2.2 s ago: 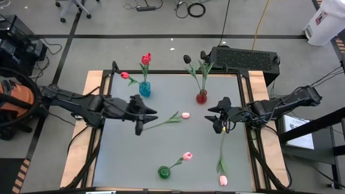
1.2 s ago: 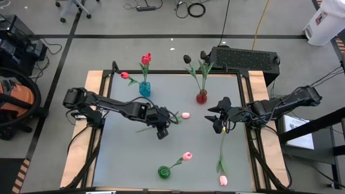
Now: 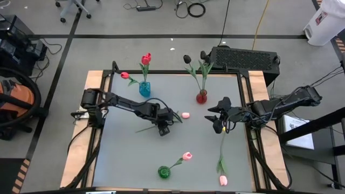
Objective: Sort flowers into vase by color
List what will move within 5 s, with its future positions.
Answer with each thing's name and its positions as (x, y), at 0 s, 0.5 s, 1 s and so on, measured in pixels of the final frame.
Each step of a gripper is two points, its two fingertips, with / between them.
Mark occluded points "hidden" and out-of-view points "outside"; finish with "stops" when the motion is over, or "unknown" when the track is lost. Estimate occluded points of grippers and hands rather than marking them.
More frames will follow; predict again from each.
pink tulip with long leaves: (169, 120) (169, 120) (169, 122) (173, 122) (177, 117) (176, 110) (170, 114) (163, 124) (160, 134) (162, 132) (163, 129)
robot's left gripper: (164, 120)/(165, 124) (164, 120)/(166, 124) (165, 122)/(165, 123) (168, 124)/(168, 124) (173, 120)/(173, 120) (171, 115)/(171, 115) (168, 116)/(168, 116) (159, 129)/(159, 129) (155, 140)/(155, 140) (158, 139)/(158, 139) (159, 137)/(159, 137)
robot's right gripper: (205, 116)/(208, 110) (205, 116)/(208, 110) (205, 116)/(208, 110) (205, 116)/(208, 110) (205, 116)/(208, 110) (205, 116)/(208, 110) (205, 116)/(208, 110) (203, 116)/(206, 110) (200, 114)/(203, 110) (192, 115)/(192, 109) (174, 122)/(174, 113)

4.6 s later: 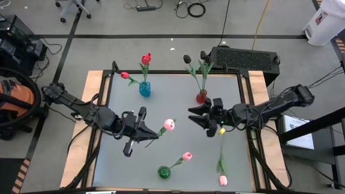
pink tulip with long leaves: (162, 130) (163, 129) (164, 125) (171, 124) (172, 124) (171, 124) (171, 125) (170, 128) (160, 136) (156, 140) (156, 138)
robot's left gripper: (159, 138)/(159, 138) (159, 137)/(159, 137) (161, 132)/(161, 132) (169, 131)/(168, 131) (168, 131)/(168, 132) (168, 133)/(168, 135) (157, 131)/(156, 136) (151, 124)/(151, 128) stops
robot's right gripper: (189, 116)/(188, 110) (170, 125)/(170, 116) (165, 132)/(164, 122) (165, 133)/(164, 123) (165, 130)/(164, 125) (164, 128)/(164, 128) (164, 129)/(164, 129) (164, 133)/(164, 133) (155, 141)/(155, 141) (152, 145)/(152, 145) (152, 144)/(152, 144)

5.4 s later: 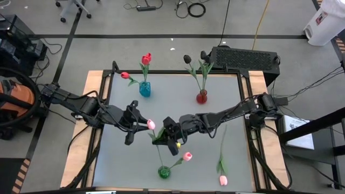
pink tulip with long leaves: (156, 137) (156, 139) (157, 143) (158, 144) (159, 142) (159, 141) (161, 145) (162, 146) stops
robot's left gripper: (151, 124)/(151, 128) (151, 124)/(151, 128) (151, 124)/(151, 128) (152, 124)/(151, 128) (152, 123)/(152, 128) (154, 124)/(153, 129) (154, 125)/(153, 130) (154, 124)/(154, 128) (157, 116)/(157, 121) (164, 116)/(164, 120) (169, 121)/(169, 125)
robot's right gripper: (153, 143)/(153, 143) (153, 143)/(153, 143) (154, 148)/(154, 148) (155, 151)/(154, 150) (156, 153)/(155, 148) (157, 155)/(156, 147) (160, 161)/(157, 153) (161, 164)/(158, 156) (161, 163)/(159, 154) (162, 164)/(159, 154) (162, 166)/(160, 156)

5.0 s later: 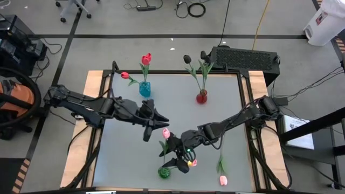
robot's left gripper: (169, 121)/(169, 125) (167, 129)/(166, 134) (166, 133)/(165, 138) (163, 142)/(161, 146) (163, 137)/(162, 142) (162, 132)/(162, 136) (159, 126)/(159, 131) (160, 126)/(160, 130) (160, 124)/(160, 128) (167, 121)/(166, 125) (173, 129)/(172, 134)

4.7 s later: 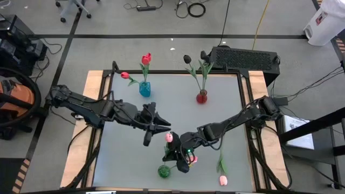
pink tulip with long leaves: (167, 149) (167, 150) (166, 151) (165, 153) (168, 161) (172, 164) (172, 164) (171, 166) (172, 167) (174, 169) (176, 170)
robot's left gripper: (170, 125)/(170, 129) (174, 127)/(173, 132) (173, 130)/(172, 135) (172, 135)/(170, 139) (171, 138)/(169, 142) stops
robot's right gripper: (163, 160)/(163, 160) (163, 161)/(163, 160) (163, 163)/(162, 160) (163, 165)/(162, 159) (167, 170)/(165, 164) (171, 171)/(169, 166) (171, 168)/(169, 163) (173, 170)/(170, 165) (169, 172)/(166, 166) (172, 173)/(169, 168) (177, 175)/(174, 171)

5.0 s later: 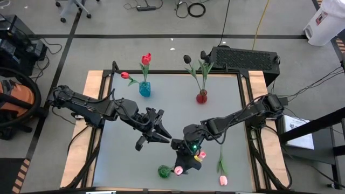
pink tulip with long leaves: (176, 170) (177, 171) (178, 168) (178, 166) (179, 165) stops
robot's left gripper: (171, 138)/(169, 142) (171, 138)/(169, 143) (171, 138)/(169, 143) (170, 140)/(168, 144) (170, 140)/(168, 144) (170, 140)/(168, 144) (170, 140)/(168, 144) (170, 141)/(167, 145) (169, 141)/(167, 145) (171, 136)/(169, 140) (173, 130)/(171, 134)
robot's right gripper: (177, 175)/(174, 171) (182, 177)/(179, 174) (180, 173)/(179, 169) (176, 162)/(176, 158) (177, 162)/(176, 158) (178, 157)/(178, 153) (187, 149)/(186, 145) (209, 145)/(209, 141) (216, 150)/(220, 146) (214, 160)/(219, 156) (218, 163)/(224, 160)

